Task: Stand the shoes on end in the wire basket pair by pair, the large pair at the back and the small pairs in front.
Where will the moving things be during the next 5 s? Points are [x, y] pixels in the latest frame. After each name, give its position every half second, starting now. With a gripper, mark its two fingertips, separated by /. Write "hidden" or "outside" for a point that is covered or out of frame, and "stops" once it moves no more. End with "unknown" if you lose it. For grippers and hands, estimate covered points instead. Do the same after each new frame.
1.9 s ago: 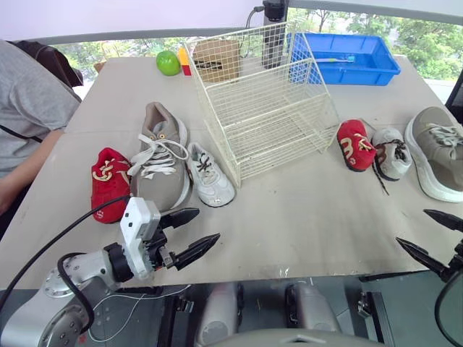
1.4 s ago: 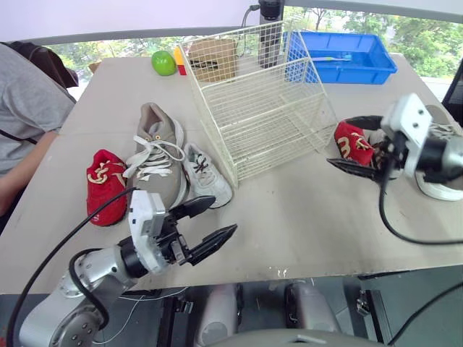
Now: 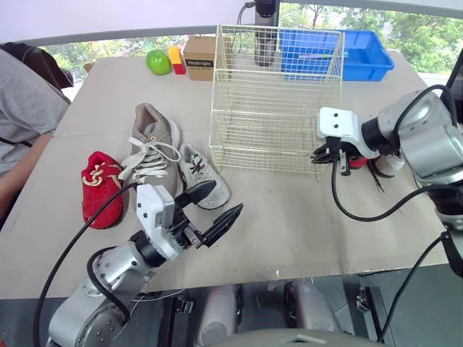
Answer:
large grey sneaker: [438, 154] [438, 154] [438, 154] [435, 153] [433, 151] [431, 131] [427, 84] [388, 73] [283, 140] [254, 135] [242, 51]
left gripper: [216, 182]/[243, 204] [216, 190]/[242, 213] [232, 182]/[254, 209] [257, 169]/[275, 198] [272, 168]/[288, 198] [274, 155]/[291, 182] [266, 122]/[283, 135] [222, 64]/[237, 65] [210, 52]/[220, 63] [234, 98]/[237, 121] [216, 27]/[223, 34]
right gripper: [313, 153]/[311, 161] [309, 163]/[308, 170] [365, 138]/[367, 146] [440, 133]/[440, 154] [454, 141]/[445, 164] [454, 119]/[443, 139] [459, 63]/[454, 84] [441, 46]/[439, 67] [358, 104]/[355, 125] [331, 95]/[327, 116] [387, 30]/[357, 67]

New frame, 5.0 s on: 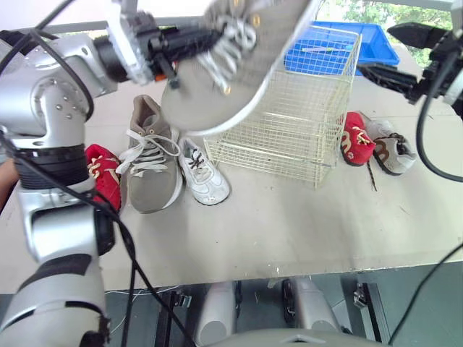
cream wire basket: [281, 101] [281, 101] [281, 101] [281, 101] [275, 101] [272, 101] [272, 103] [268, 100] [268, 99] [272, 99] [275, 99]
large grey sneaker: [242, 51] [259, 33] [255, 35] [262, 29] [302, 14] [315, 14] [310, 54] [301, 52] stops
small white shoe: [391, 148] [391, 148] hidden hidden hidden [381, 145] hidden [379, 145] [379, 145] hidden hidden
left gripper: [216, 27]/[223, 34] [233, 0]/[250, 2] [239, 1]/[250, 11] [215, 0]/[259, 0] [227, 83]/[260, 95] [228, 129]/[255, 148] [218, 137]/[245, 158] [220, 140]/[247, 162] [213, 143]/[240, 165] [213, 142]/[241, 163] [170, 147]/[197, 157]
right gripper: [387, 30]/[357, 67] [320, 14]/[279, 17] [288, 6]/[276, 14] [288, 0]/[279, 2] [327, 0]/[319, 1] [337, 0]/[329, 6] [326, 64]/[318, 73] [320, 54]/[314, 64] [318, 51]/[313, 61] [320, 61]/[292, 67] [304, 98]/[286, 123]

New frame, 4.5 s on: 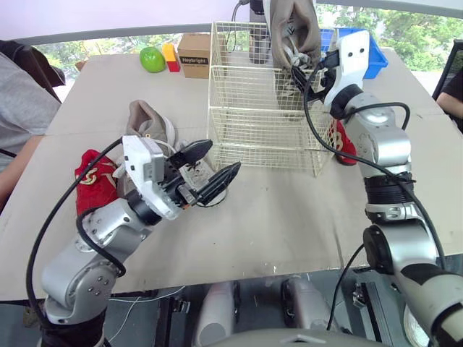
cream wire basket: [272, 99] [275, 99] [279, 99] [281, 99] [284, 99] [286, 98] [287, 100] [288, 104] stops
large grey sneaker: [295, 51] [299, 51] [302, 52] [306, 52] [309, 52] [312, 52] [315, 53] [316, 55] stops
large grey sneaker: [150, 156] [153, 156] [155, 156] [168, 125] [187, 76] [206, 26] [238, 9] [262, 14] [264, 16] [273, 16] [281, 16]
small white shoe: [202, 174] [203, 174] [205, 173] [207, 172] [209, 172] stops
left gripper: [213, 142]/[241, 163] [170, 147]/[197, 157] [127, 151]/[153, 151] [122, 123]/[146, 119] [142, 72]/[163, 70] [162, 20]/[181, 20] [201, 0]/[215, 0] [231, 0]/[240, 0] [235, 0]/[244, 0] [251, 0]/[259, 0] [266, 0]/[275, 0]
right gripper: [320, 61]/[292, 67] [304, 98]/[286, 123] [288, 136]/[280, 180] [289, 141]/[279, 190] [301, 125]/[281, 170] [313, 109]/[283, 150] [355, 108]/[313, 142] [393, 116]/[344, 143] [395, 119]/[347, 146] [396, 120]/[347, 147] [396, 122]/[347, 148]

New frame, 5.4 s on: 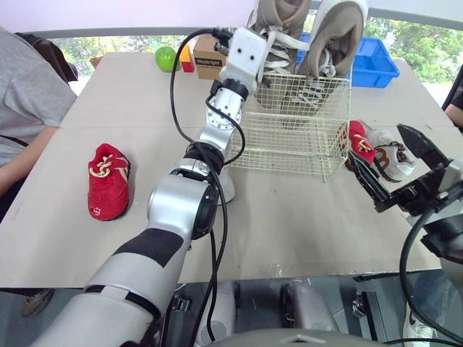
cream wire basket: [285, 104] [279, 105] [276, 106] [278, 106] [279, 106] stops
large grey sneaker: [326, 59] [318, 61] [313, 63] [316, 63] [317, 62] [317, 61] [323, 61] [326, 61] [326, 61] [326, 61] [321, 60]
large grey sneaker: [280, 42] [267, 49] [265, 56] [268, 60] [266, 60] [267, 60] [274, 60] [276, 59] [276, 59] [276, 59] [271, 58]
small white shoe: [392, 155] [384, 153] [380, 153] [382, 153] [382, 153] [382, 153] [388, 155] [391, 155] [392, 155] [394, 155] [386, 182]
left gripper: [258, 30]/[267, 35] [244, 42]/[254, 49] [219, 57]/[244, 69] [212, 74]/[246, 90] [200, 116]/[231, 123] [180, 166]/[207, 163] [192, 183]/[214, 181] [228, 180]/[248, 200] [249, 186]/[269, 216] [269, 192]/[289, 231] [274, 163]/[291, 191]
right gripper: [397, 125]/[349, 150] [394, 120]/[346, 147] [387, 118]/[342, 146] [376, 113]/[333, 143] [355, 122]/[320, 156] [332, 139]/[305, 178] [332, 149]/[310, 188] [380, 152]/[356, 177] [391, 158]/[376, 177] [403, 165]/[397, 177] [428, 181]/[419, 195]

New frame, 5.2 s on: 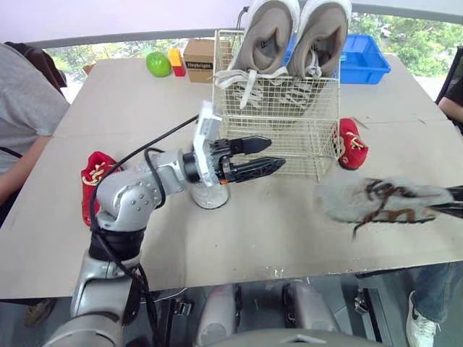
small white shoe: [380, 200] [320, 204] [287, 172] [295, 85] [300, 92] [304, 98] [330, 60] [315, 81] [307, 105] [300, 108] [293, 111]
left gripper: [272, 142]/[287, 160] [280, 167]/[284, 185] [281, 152]/[282, 166] [273, 77]/[282, 82] [278, 82]/[287, 89] [283, 87]/[291, 97] [240, 127]/[259, 141] [230, 150]/[251, 170] [220, 153]/[242, 176] [208, 156]/[232, 178] [196, 159]/[221, 179]
right gripper: [441, 189]/[428, 207] [370, 182]/[369, 200] [341, 158]/[338, 181] [375, 110]/[349, 144] [352, 103]/[335, 127] [330, 95]/[320, 110] [351, 51]/[345, 64] [330, 70]/[325, 82] [321, 95]/[314, 107] [324, 99]/[308, 117] [326, 104]/[302, 128]

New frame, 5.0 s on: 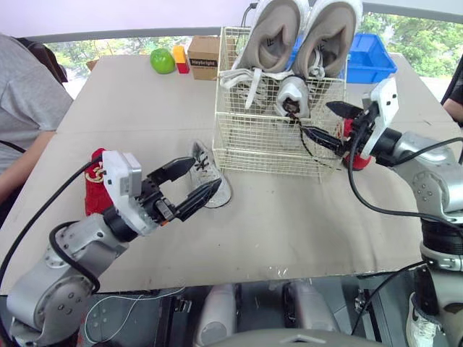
small white shoe: [208, 176] [206, 176] [203, 171] [191, 162] [227, 29] [254, 61] [247, 77] [244, 94] [245, 101] stops
left gripper: [196, 159]/[221, 179] [187, 171]/[212, 181] [175, 180]/[195, 178] [179, 168]/[186, 170] [202, 16]/[213, 20] [234, 63]/[242, 74] [228, 80]/[236, 91] [211, 95]/[232, 109] [211, 118]/[237, 136] [227, 146]/[249, 167] [242, 175]/[260, 199]
right gripper: [326, 104]/[302, 128] [293, 111]/[272, 144] [284, 150]/[273, 198] [287, 154]/[273, 201] [308, 140]/[287, 179] [352, 133]/[319, 166] [350, 130]/[317, 164] [340, 130]/[309, 166] [345, 136]/[315, 167] [363, 143]/[332, 167] [381, 150]/[348, 168]

